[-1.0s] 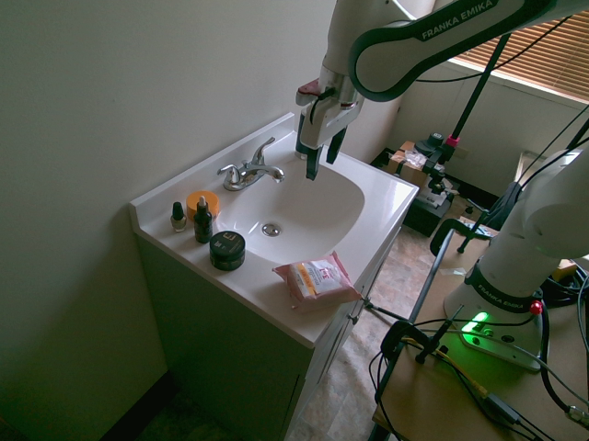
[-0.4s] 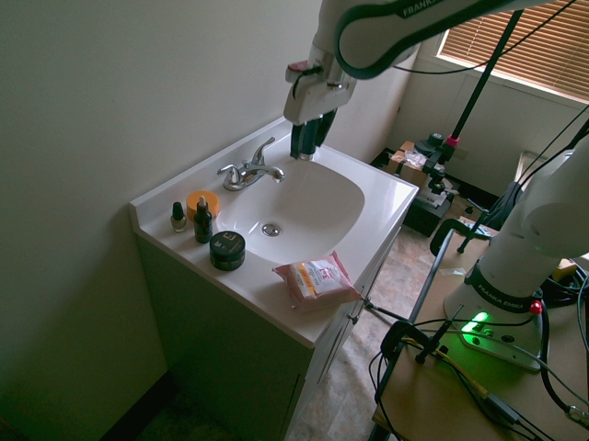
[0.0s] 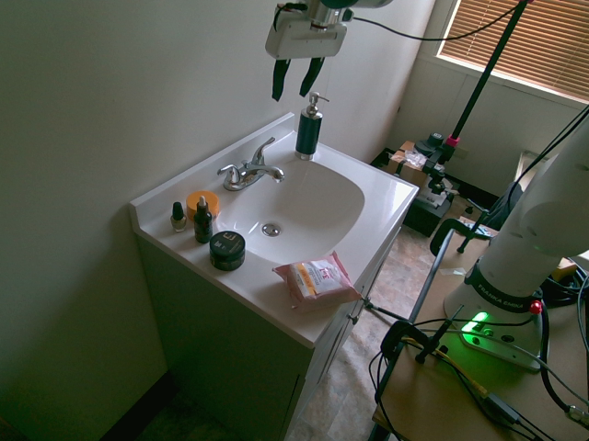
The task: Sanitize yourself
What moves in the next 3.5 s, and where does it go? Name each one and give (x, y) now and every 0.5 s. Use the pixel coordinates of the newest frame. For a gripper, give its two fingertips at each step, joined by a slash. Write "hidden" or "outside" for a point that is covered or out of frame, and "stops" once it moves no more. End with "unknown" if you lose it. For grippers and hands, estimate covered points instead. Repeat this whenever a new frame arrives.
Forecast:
robot gripper: (277, 101)/(302, 96) (275, 81)/(299, 81) (292, 82)/(307, 82) (308, 92)/(312, 93) (316, 93)/(318, 93) (313, 99)/(316, 99) (309, 106)/(312, 106) (305, 113)/(308, 113)

